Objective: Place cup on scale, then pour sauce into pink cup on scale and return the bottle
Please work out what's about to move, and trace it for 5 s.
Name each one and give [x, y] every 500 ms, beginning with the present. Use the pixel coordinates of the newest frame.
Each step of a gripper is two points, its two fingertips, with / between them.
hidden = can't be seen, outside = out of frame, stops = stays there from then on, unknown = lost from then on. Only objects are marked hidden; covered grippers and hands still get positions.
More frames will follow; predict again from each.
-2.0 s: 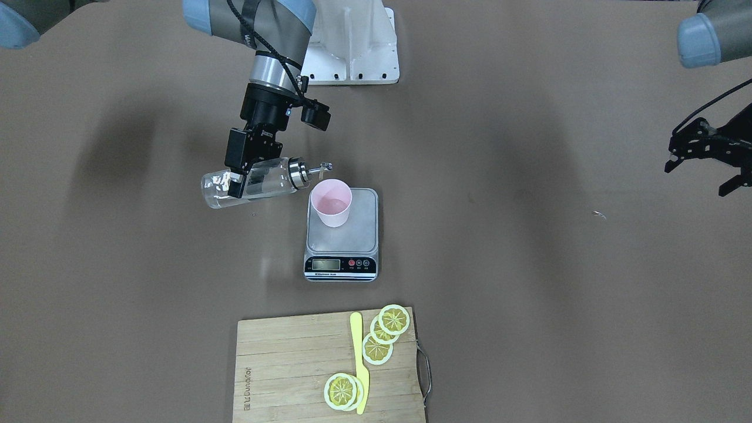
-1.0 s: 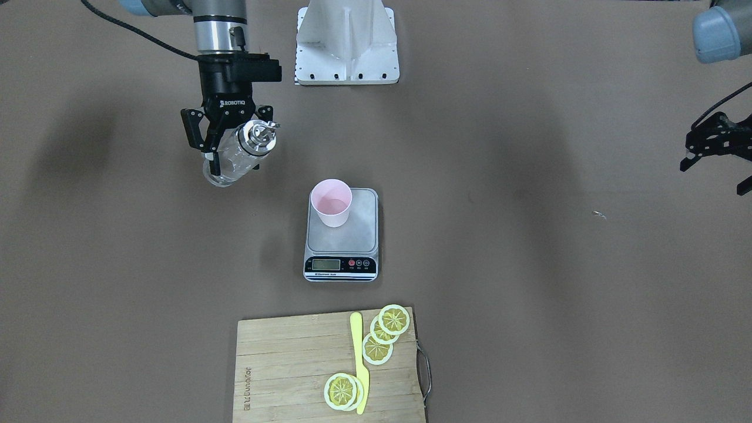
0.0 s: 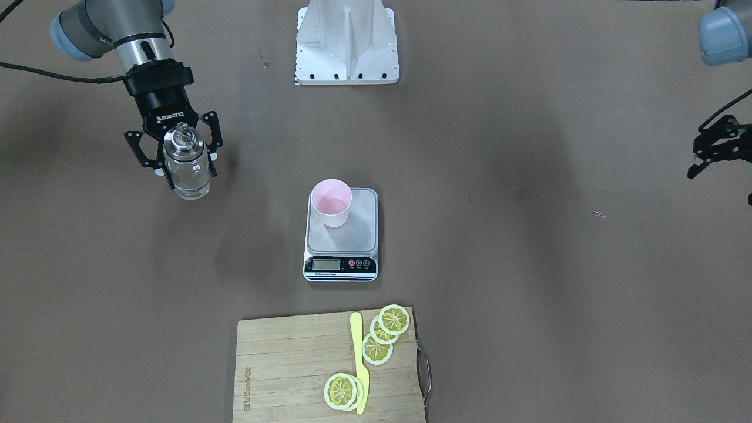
clear glass bottle with metal spout: [188, 166] [156, 186] [138, 197] [129, 201] stops
robot's left gripper: [748, 202]/[693, 176] outside/[702, 183] outside/[707, 182] stops
robot's right gripper: [212, 178]/[174, 189] [182, 202]/[145, 215] [163, 207]/[128, 222] [156, 211]/[122, 226] [150, 213]/[117, 227] [145, 214]/[111, 227] [149, 213]/[116, 227] [153, 215]/[121, 228] [156, 215]/[123, 228] [157, 214]/[123, 228] [162, 204]/[116, 224]

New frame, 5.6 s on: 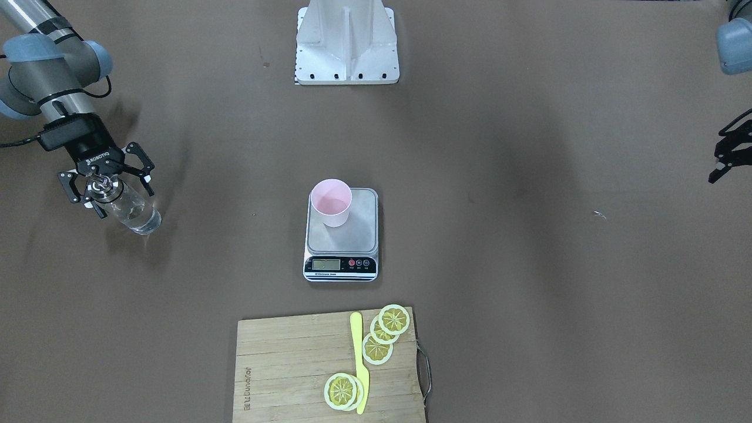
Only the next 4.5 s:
robot's left gripper: outside/[714, 181] outside/[715, 181] outside/[715, 181] outside/[717, 180] outside/[724, 180] outside outside outside outside outside
robot's right gripper: [147, 197]/[102, 217] [133, 193]/[87, 212] [112, 180]/[65, 198] [73, 174]/[28, 190] outside outside outside outside outside outside

